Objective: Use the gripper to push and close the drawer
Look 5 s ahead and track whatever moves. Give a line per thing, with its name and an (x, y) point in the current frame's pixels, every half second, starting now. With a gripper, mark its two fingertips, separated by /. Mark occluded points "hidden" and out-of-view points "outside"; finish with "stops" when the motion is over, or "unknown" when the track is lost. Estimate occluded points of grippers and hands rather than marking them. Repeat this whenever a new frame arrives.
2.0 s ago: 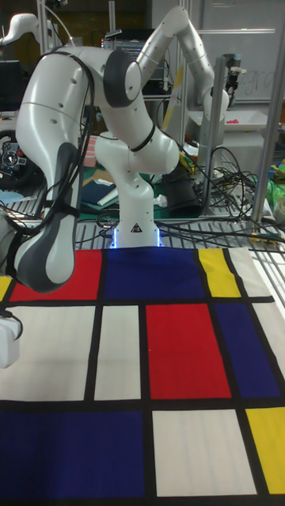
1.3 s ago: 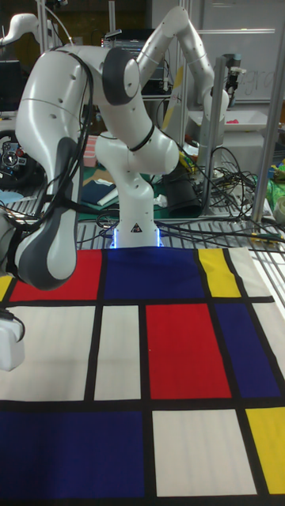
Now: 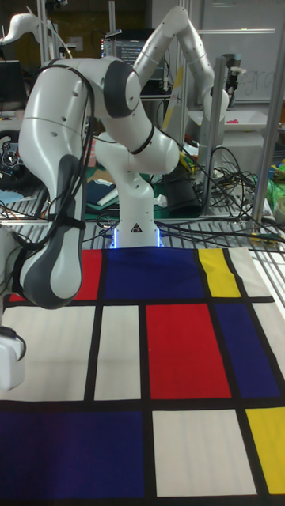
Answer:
gripper: outside outside outside outside outside outside outside outside (5, 331)/(11, 332) (5, 331)/(11, 332) (20, 322)/(26, 323)

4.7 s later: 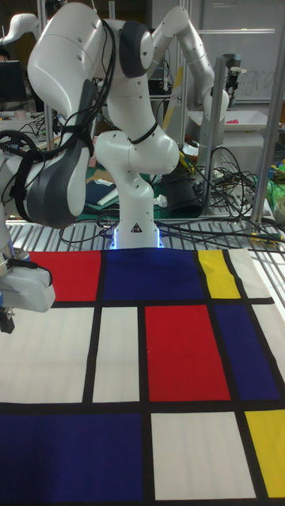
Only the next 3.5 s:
gripper: (4, 330)/(11, 332) (30, 316)/(36, 317) (57, 302)/(62, 303) (76, 292)/(82, 292) (97, 283)/(102, 283) (118, 273)/(123, 273) (130, 265)/(136, 265) (134, 261)/(140, 261)

